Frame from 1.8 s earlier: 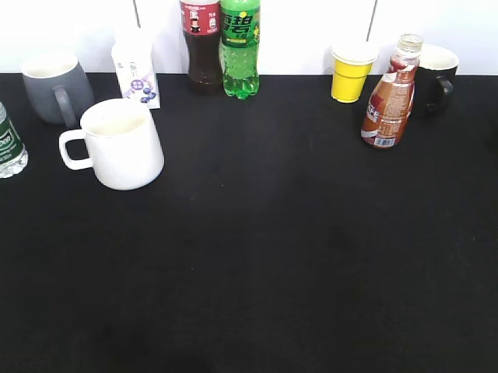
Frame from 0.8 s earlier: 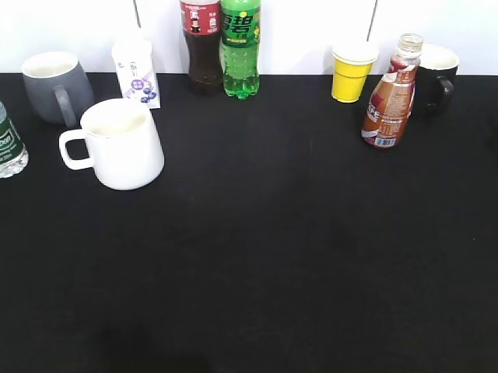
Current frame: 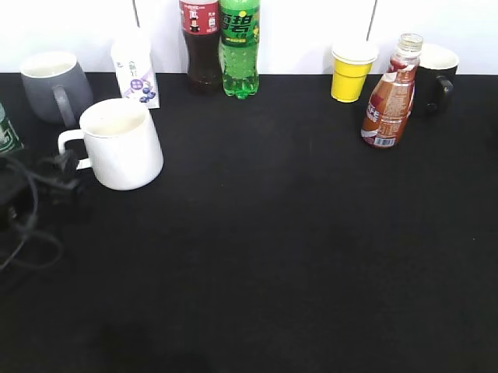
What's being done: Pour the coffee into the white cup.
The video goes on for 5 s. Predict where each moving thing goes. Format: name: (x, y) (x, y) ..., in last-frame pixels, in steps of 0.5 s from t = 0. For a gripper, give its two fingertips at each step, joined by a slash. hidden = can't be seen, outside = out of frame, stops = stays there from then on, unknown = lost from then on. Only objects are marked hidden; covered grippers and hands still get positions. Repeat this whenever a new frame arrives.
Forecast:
white mug: (117, 145) (146, 147) (175, 150) (188, 157) (190, 163) (190, 163) (190, 163) (251, 135) (295, 114) (304, 124) (305, 129)
brown coffee bottle: (391, 95) (391, 95) (391, 95) (391, 95) (391, 95) (390, 93) (389, 88) (374, 24) (376, 2) (387, 8) (386, 12)
robot's left gripper: (36, 153)/(72, 154) (81, 127)/(86, 127) (145, 110)/(148, 112) (178, 121)/(181, 123) (178, 122)/(181, 124) (178, 123)/(181, 125) (178, 123)/(181, 126) (242, 89)/(245, 92) (276, 69)/(280, 72) (285, 79)/(289, 81) (286, 81)/(290, 84)
robot's right gripper: outside outside outside outside (448, 116)/(493, 109) (372, 118)/(406, 110) (365, 107)/(391, 100) (338, 22)/outside (341, 19)/outside (360, 26)/outside (362, 25)/outside

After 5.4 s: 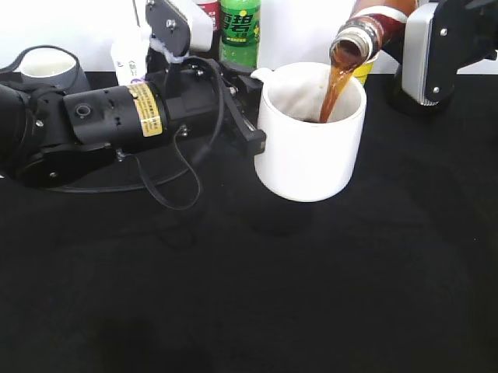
white mug: (304, 131) (264, 126) (225, 122) (183, 122) (141, 124) stops
brown coffee bottle: (383, 13) (385, 10) (387, 7) (389, 4) (391, 2) (405, 24) (403, 54) (401, 83) (399, 105) stops
robot's left gripper: (286, 83)/(289, 86) (285, 85)/(289, 87) (258, 73)/(262, 76) (121, 86)/(125, 87) (102, 105)/(117, 107) (72, 105)/(92, 108) (71, 90)/(92, 97) (44, 136)/(67, 142) outside outside outside
robot's right gripper: (363, 25)/outside (357, 20)/outside (342, 18)/outside (354, 2)/outside outside (368, 38)/(400, 28) (369, 118)/(401, 112) (390, 163)/(431, 158) (476, 112)/outside outside outside

